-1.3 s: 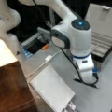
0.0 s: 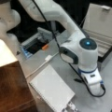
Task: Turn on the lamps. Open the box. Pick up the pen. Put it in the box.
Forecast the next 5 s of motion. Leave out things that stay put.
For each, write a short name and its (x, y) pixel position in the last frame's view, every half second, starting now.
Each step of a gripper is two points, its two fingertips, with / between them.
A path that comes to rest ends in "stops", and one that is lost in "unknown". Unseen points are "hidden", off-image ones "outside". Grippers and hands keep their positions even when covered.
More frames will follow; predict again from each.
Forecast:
black pen: (86, 83) (86, 83) (86, 84) (86, 84) (84, 77) (83, 69) (84, 56) (84, 45) hidden hidden hidden
gripper: (89, 91)/(83, 79) (90, 91)/(84, 80) (89, 89)/(85, 82) (87, 85)/(86, 84) (85, 80)/(84, 78) (83, 71)/(83, 70) (84, 55)/(84, 54) (85, 47)/(86, 46) (88, 43)/(89, 42) (91, 42)/(92, 40) (93, 41)/(94, 40)

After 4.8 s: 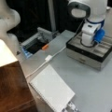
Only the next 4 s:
gripper: (92, 41)/(93, 40) (93, 42)/(94, 41) (91, 43)/(93, 42) (89, 45)/(95, 39) (85, 43)/(93, 36) (82, 46)/(91, 38) (78, 50)/(87, 42) (71, 57)/(81, 48) (67, 60)/(78, 51)

